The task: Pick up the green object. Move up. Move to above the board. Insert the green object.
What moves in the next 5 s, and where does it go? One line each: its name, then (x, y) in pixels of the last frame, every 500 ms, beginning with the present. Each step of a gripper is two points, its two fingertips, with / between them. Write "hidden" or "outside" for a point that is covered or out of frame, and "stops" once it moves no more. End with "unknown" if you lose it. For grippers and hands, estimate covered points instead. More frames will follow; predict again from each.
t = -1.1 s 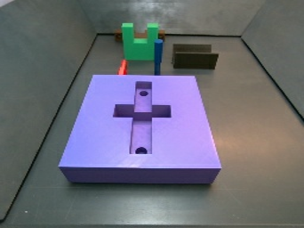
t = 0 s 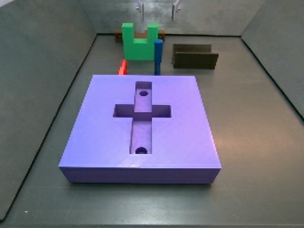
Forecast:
green U-shaped block: (140, 42) (140, 42) (140, 42) (141, 43) (142, 43) (143, 43) (142, 43) (144, 37) (145, 20) hidden hidden
gripper: (172, 19)/(143, 19) (171, 26)/(143, 27) (170, 33)/(142, 33) (168, 36)/(141, 36) (161, 36)/(148, 36) (161, 37)/(148, 37) (160, 37)/(148, 37) (163, 31)/(150, 31) outside outside outside

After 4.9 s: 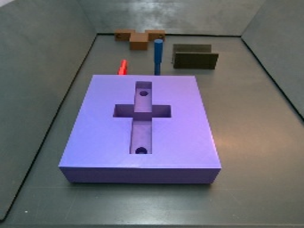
green U-shaped block: hidden hidden hidden (133, 0) (147, 30) (147, 49) (146, 62) (145, 71) (145, 79) (147, 83) (143, 87)
gripper: outside outside outside outside (187, 20)/(159, 20) (185, 38)/(158, 38) (182, 53)/(157, 54) (182, 66)/(158, 66) (182, 70)/(158, 70) (181, 76)/(158, 76) (176, 81)/(153, 81)

